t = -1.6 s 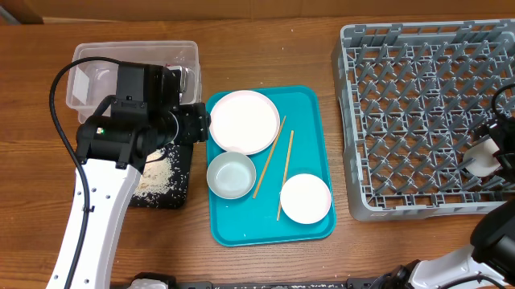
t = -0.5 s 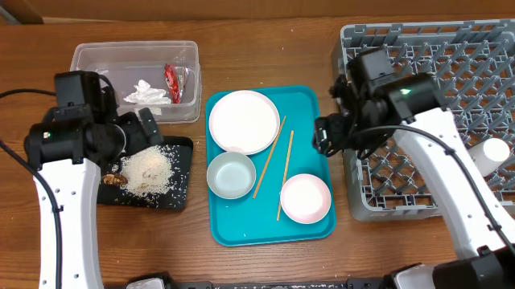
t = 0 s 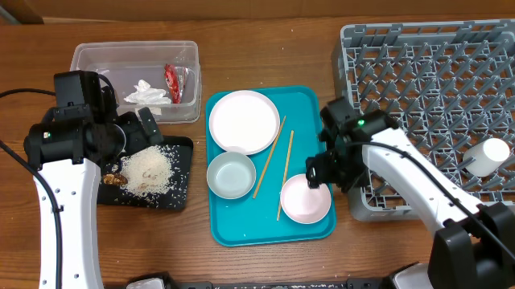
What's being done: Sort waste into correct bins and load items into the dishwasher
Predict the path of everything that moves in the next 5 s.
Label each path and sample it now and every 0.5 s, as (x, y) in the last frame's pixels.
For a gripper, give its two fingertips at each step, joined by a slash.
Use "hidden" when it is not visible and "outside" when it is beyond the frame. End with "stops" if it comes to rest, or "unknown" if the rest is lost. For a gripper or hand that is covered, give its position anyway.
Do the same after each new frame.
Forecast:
pink bowl: (306, 198) (306, 198) (306, 197) (305, 184) (339, 126) (423, 26) (500, 28) (507, 66) (492, 80) (474, 86) (468, 89)
robot's right gripper: (311, 187)/(343, 187) (320, 200)/(341, 201) (324, 197)/(333, 197) (330, 197)/(330, 197) (351, 123)/(351, 123) (465, 39)/(466, 39) outside outside (483, 87)/(496, 90) (454, 60)/(483, 65) (297, 113)/(321, 111)

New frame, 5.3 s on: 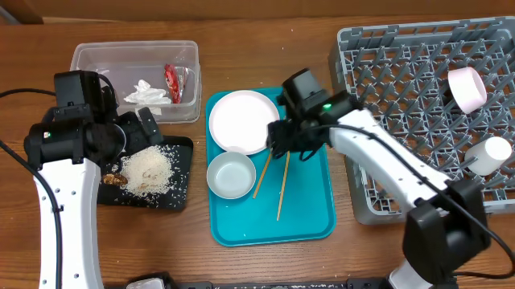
grey bowl: (231, 175) (231, 175) (235, 176) (241, 176) (247, 175) (310, 80) (442, 32) (457, 53) (434, 72) (415, 89) hidden
wooden chopstick: (270, 157) (270, 157) (270, 157) (273, 158) (276, 158) (281, 159) stops
robot's right gripper: (267, 147)/(290, 145) (251, 175)/(271, 173) (258, 178)/(267, 178) (265, 179)/(268, 179) (269, 177)/(269, 177) (332, 83)/(333, 83) (477, 33)/(477, 33) (468, 66)/(468, 66) (444, 79)/(444, 79) (414, 94)/(431, 94) (377, 84)/(404, 91)

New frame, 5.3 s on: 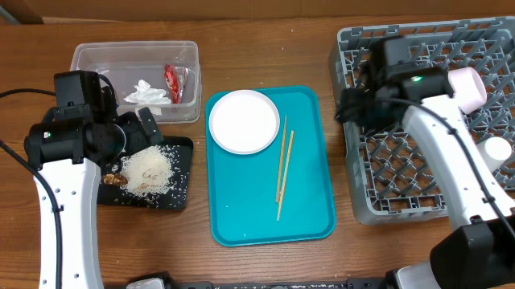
wooden chopstick: (285, 176) (285, 176) (286, 176) (302, 178) (302, 179) (347, 143) (373, 124) (371, 135) (369, 144) stops
robot's right gripper: (336, 115)/(361, 120) (289, 167)/(313, 167) (286, 177)/(309, 179) (296, 181)/(306, 183) (303, 184)/(303, 184) (325, 137)/(325, 137) (383, 133)/(383, 133) (369, 136)/(378, 135) (352, 118)/(366, 116) (287, 143)/(305, 140) (277, 174)/(295, 171)

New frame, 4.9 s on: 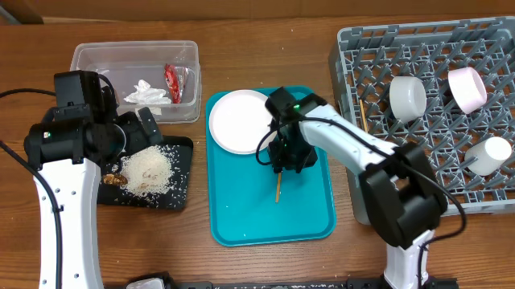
wooden chopstick: (282, 159) (289, 159) (297, 157) (322, 142) (353, 122) (360, 120) hidden hidden hidden hidden hidden
pale pink plate: (244, 122) (244, 122) (244, 122) (244, 122) (244, 122) (244, 122) (244, 122) (245, 123) (251, 125) (256, 127) (274, 115)
robot's right gripper: (276, 172)/(295, 168) (290, 174)/(296, 173) (297, 177)/(298, 177) (342, 118)/(342, 118) (376, 124)/(376, 124) (363, 134)/(376, 132) (347, 101)/(364, 99) (278, 111)/(295, 108) (276, 130)/(292, 129) (288, 137)/(292, 137) (302, 134)/(302, 134)

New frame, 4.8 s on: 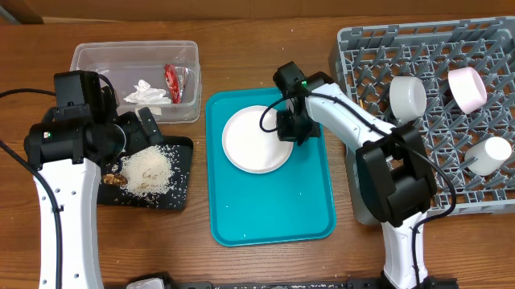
pale pink plate: (257, 139) (307, 67) (380, 22) (381, 47) (382, 63) stops
robot's right gripper: (292, 138)/(293, 138) (347, 69)/(348, 69) (438, 31)/(438, 31) (432, 56)/(433, 56) (435, 57)/(436, 57) (434, 55)/(434, 55) (428, 62)/(428, 62) (389, 67)/(400, 67) (361, 68)/(394, 71) (338, 96)/(378, 104) (351, 112)/(392, 117)

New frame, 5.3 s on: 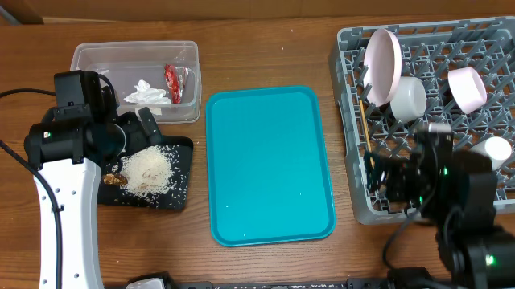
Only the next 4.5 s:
robot's left gripper: (116, 150)/(156, 130) (116, 150)/(156, 130) (116, 150)/(156, 130) (116, 150)/(156, 130) (116, 150)/(156, 130) (116, 150)/(156, 130) (116, 150)/(156, 130) (116, 150)/(156, 130) (116, 150)/(156, 130) (111, 124)/(154, 108)
robot's right gripper: (365, 151)/(408, 152) (367, 177)/(410, 179) (368, 177)/(410, 179) (365, 165)/(407, 162) (366, 162)/(407, 154) (368, 163)/(410, 161) stops

